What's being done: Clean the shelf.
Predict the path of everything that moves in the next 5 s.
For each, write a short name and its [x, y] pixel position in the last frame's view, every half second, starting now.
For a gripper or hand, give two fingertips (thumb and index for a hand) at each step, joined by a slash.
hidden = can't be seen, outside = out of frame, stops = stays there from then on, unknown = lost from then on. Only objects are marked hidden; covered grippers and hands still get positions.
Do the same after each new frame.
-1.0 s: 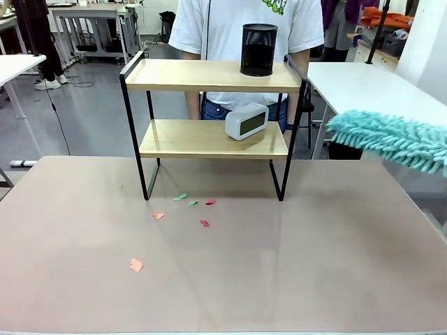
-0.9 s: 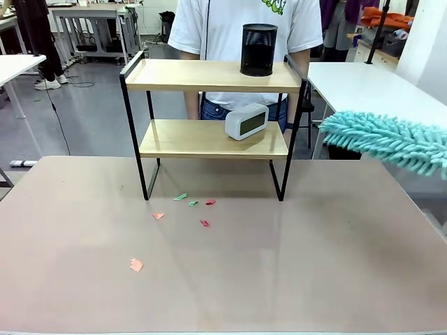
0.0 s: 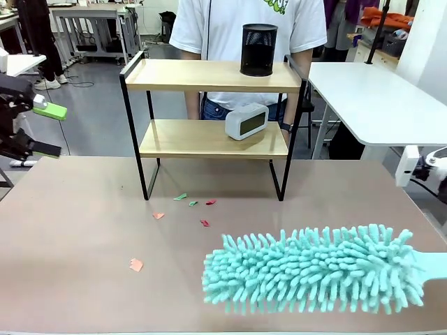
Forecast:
turquoise microfiber duster: [355, 270] [313, 255] [284, 229] [274, 223] [272, 220] [271, 218] [270, 218] [270, 218] [257, 211] [124, 92] [43, 63]
hand on the right: [281, 144]/[284, 154] [283, 145]/[286, 155] [287, 146]/[290, 158] [290, 148]/[293, 160] [291, 149]/[294, 161] [291, 149]/[295, 161] [291, 149]/[294, 161] [290, 149]/[293, 161] [288, 149]/[291, 160] [287, 148]/[290, 159] [285, 148]/[287, 158]
robot's left gripper: [79, 122]/[76, 155] [146, 172]/[141, 200] [162, 182]/[159, 210] [159, 197]/[170, 229] [169, 223]/[178, 253] [178, 238]/[181, 246] [179, 239]/[182, 249] [180, 243]/[181, 247] [170, 231]/[172, 236] [52, 103]/[59, 110] [17, 72]/[20, 79]
robot's right gripper: outside [423, 260]/[427, 258] [376, 229]/[380, 226] [372, 229]/[375, 226] [373, 228]/[377, 224] [373, 228]/[377, 224] [373, 228]/[377, 224] [369, 230]/[383, 218] [377, 221]/[397, 205] [437, 210]/outside [429, 216]/outside

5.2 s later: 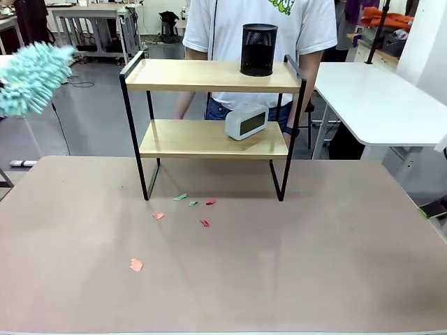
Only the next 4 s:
turquoise microfiber duster: [34, 79] [56, 98] [59, 99] [60, 96] [67, 85] [135, 49] [196, 38] stops
hand on the left: outside [88, 81]/[94, 100] [84, 77]/[92, 93] [83, 72]/[91, 85] [91, 67]/[99, 80] outside [202, 82]/[208, 90] stops
robot's left gripper: [39, 90]/[40, 97] [68, 115]/[69, 121] [62, 108]/[63, 115] [59, 102]/[62, 122] [57, 95]/[62, 120] [48, 85]/[61, 127] [70, 121]/[84, 169] [80, 136]/[90, 183] [77, 132]/[88, 180]
robot's right gripper: [432, 216]/outside [433, 216]/outside [433, 215]/outside [433, 215]/outside [433, 215]/outside [433, 215]/outside [368, 180]/[375, 142] stops

